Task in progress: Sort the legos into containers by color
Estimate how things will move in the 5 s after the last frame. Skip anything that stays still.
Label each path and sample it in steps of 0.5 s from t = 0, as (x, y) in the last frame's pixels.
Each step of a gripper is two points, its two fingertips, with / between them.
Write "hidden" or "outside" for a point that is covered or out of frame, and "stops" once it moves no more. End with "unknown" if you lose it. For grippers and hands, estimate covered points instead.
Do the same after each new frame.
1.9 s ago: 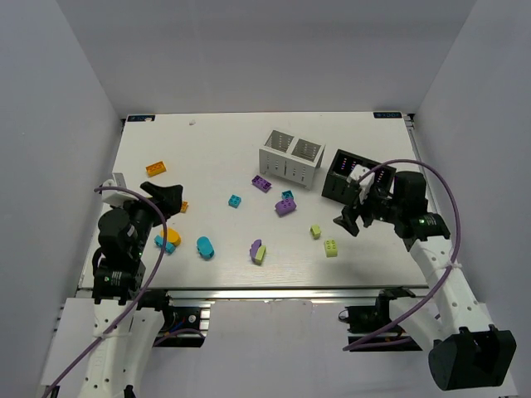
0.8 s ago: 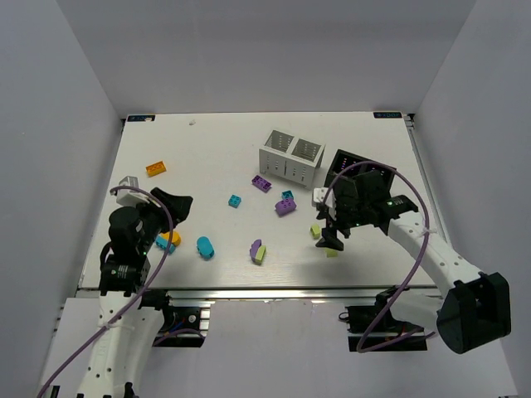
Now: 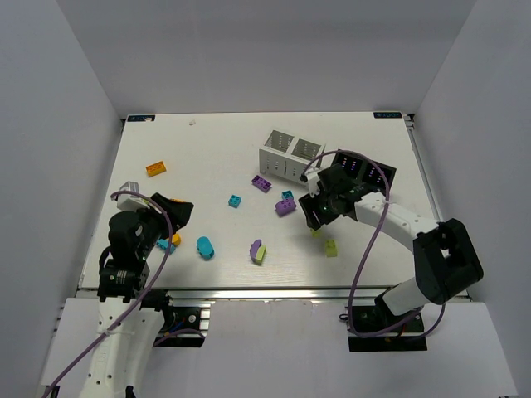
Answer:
small lime brick: (315, 231) hidden hidden (335, 171) (363, 164) hidden hidden hidden hidden hidden hidden
chunky purple brick: (285, 207) (285, 207) (285, 207) (285, 207) (285, 207) (285, 207) (285, 207) (285, 207) (285, 207) (291, 201) (304, 186)
robot's left gripper: (176, 213)/(191, 203) (177, 215)/(192, 205) (186, 214)/(194, 209) (195, 217)/(201, 213) (210, 223)/(220, 218) (225, 222)/(236, 219) (233, 226)/(245, 223) (245, 220)/(261, 221) (269, 201)/(285, 213) (278, 200)/(291, 213) (282, 205)/(288, 212)
robot's right gripper: (308, 225)/(322, 216) (313, 235)/(322, 230) (310, 231)/(315, 227) (309, 194)/(313, 189) (370, 165)/(377, 161) (376, 172)/(383, 169) (369, 176)/(386, 168) (342, 214)/(350, 188) (340, 230)/(344, 203) (339, 229)/(344, 203) (339, 225)/(345, 200)

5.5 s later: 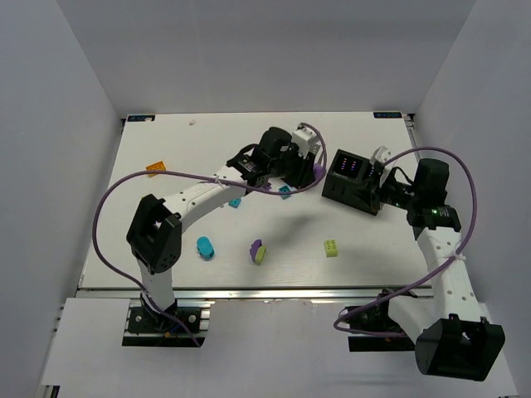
chunky purple brick: (317, 171) (350, 150) hidden hidden hidden hidden (341, 173) stops
lime rectangular brick: (331, 248) (331, 248) hidden hidden hidden hidden (331, 248) (331, 248) (331, 248) (336, 226) (359, 183)
robot's left gripper: (308, 177)/(316, 182) (343, 153)/(350, 157) (347, 155)/(356, 160) (347, 152)/(358, 157) (304, 163)/(319, 167) (245, 195)/(264, 192) (225, 209)/(243, 203) (225, 211)/(242, 205) (228, 212)/(245, 206) (231, 214)/(249, 209) (232, 218)/(250, 214)
robot's right gripper: (349, 188)/(349, 188) (361, 170)/(361, 170) (366, 172)/(369, 170) (361, 177)/(375, 169) (343, 231)/(349, 206) (325, 246)/(329, 227) (320, 249)/(342, 241) (322, 248)/(339, 244) (323, 246)/(336, 243) (322, 245)/(332, 242) (314, 220)/(319, 213)

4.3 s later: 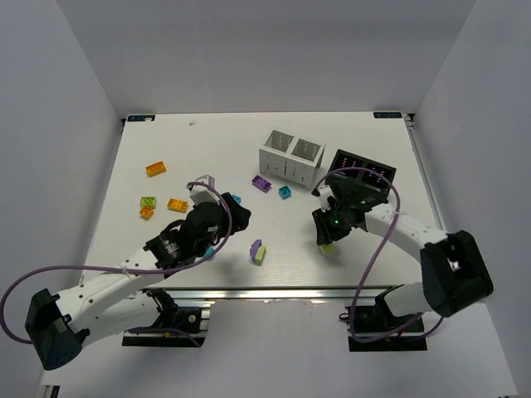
lime rectangular brick: (325, 245) (348, 202) (363, 175) hidden hidden hidden hidden hidden hidden hidden hidden
robot's left gripper: (232, 216)/(249, 211) (233, 218)/(250, 214) (235, 222)/(253, 219) (238, 224)/(256, 221) (241, 230)/(259, 228) (247, 234)/(263, 233) (241, 234)/(259, 232) (224, 227)/(243, 219) (212, 230)/(228, 219) (212, 232)/(228, 221) (217, 236)/(233, 225)
robot's right gripper: (318, 243)/(326, 239) (328, 201)/(334, 193) (374, 167)/(383, 162) (377, 167)/(386, 163) (369, 168)/(391, 158) (330, 201)/(334, 190) (308, 244)/(311, 222) (272, 273)/(277, 247) (260, 270)/(269, 247) (254, 266)/(264, 244) (258, 264)/(262, 250)

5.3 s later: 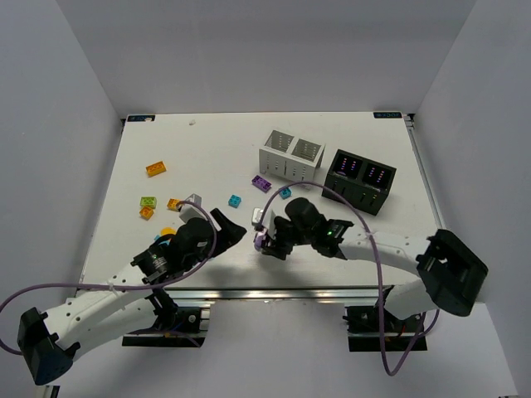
rounded purple brick: (260, 240) (264, 242) (267, 230) (267, 225) (266, 222) (264, 218) (260, 206) (277, 179) (318, 156) (349, 151) (355, 154)
narrow lime brick: hidden (272, 245) (276, 233) (276, 229) (274, 225) (276, 222) (285, 210) (320, 185) (358, 175) (376, 180) (377, 181)
robot's left gripper: (229, 239)/(245, 229) (247, 231)/(263, 226) (251, 221)/(265, 218) (254, 221)/(269, 217) (260, 216)/(269, 213) (265, 214)/(270, 212) (252, 201)/(257, 199) (275, 172)/(281, 170) (335, 155)/(342, 157) (349, 145)/(356, 149) (352, 149)/(360, 154)
robot's right gripper: (262, 251)/(265, 236) (268, 254)/(267, 237) (270, 242)/(270, 225) (269, 237)/(269, 220) (267, 233)/(268, 216) (268, 231)/(270, 214) (276, 221)/(280, 204) (322, 178)/(331, 164) (367, 181)/(380, 170) (373, 187)/(386, 176) (373, 188)/(386, 177)

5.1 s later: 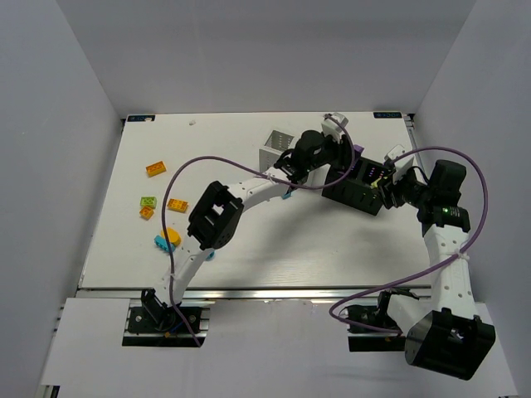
rounded purple brick: (356, 154) (352, 175) (352, 176) (352, 176) (352, 176) (352, 176) hidden hidden hidden hidden hidden
robot's left gripper: (352, 149)/(360, 154) (346, 152)/(352, 154) (294, 154)/(301, 156) (239, 188)/(256, 187) (230, 202)/(254, 200) (224, 201)/(229, 199) (200, 228)/(218, 216) (197, 249)/(216, 237) (197, 254)/(216, 244) (196, 252)/(215, 244) (199, 248)/(212, 242)
robot's right gripper: (373, 188)/(386, 177) (374, 187)/(386, 177) (379, 171)/(392, 168) (372, 178)/(385, 176) (371, 177)/(389, 173) (356, 174)/(368, 155) (308, 207)/(311, 187) (298, 200)/(307, 178) stops

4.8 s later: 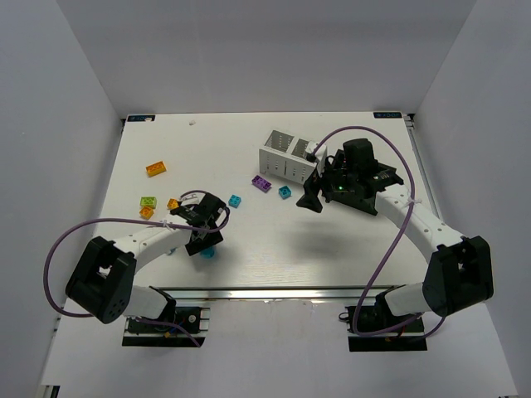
teal oval brick: (205, 247) (208, 245) (253, 180) (291, 154) (313, 138) (310, 138) hidden hidden hidden hidden hidden
robot's left gripper: (197, 250)/(213, 242) (200, 246)/(213, 240) (242, 180)/(254, 177) (294, 148)/(305, 148) (303, 136)/(315, 137) (300, 138)/(313, 139) (295, 136)/(308, 137) (210, 168)/(225, 163) (189, 206)/(203, 197) (187, 210)/(201, 201) (186, 211)/(200, 202)
robot's right gripper: (296, 203)/(306, 182) (297, 202)/(306, 182) (325, 169)/(325, 169) (332, 180)/(349, 158) (333, 185)/(349, 162) (333, 184)/(349, 162) (329, 189)/(341, 169) (278, 201)/(285, 186) (253, 197)/(265, 179) (258, 196)/(270, 180) (258, 192)/(265, 183)

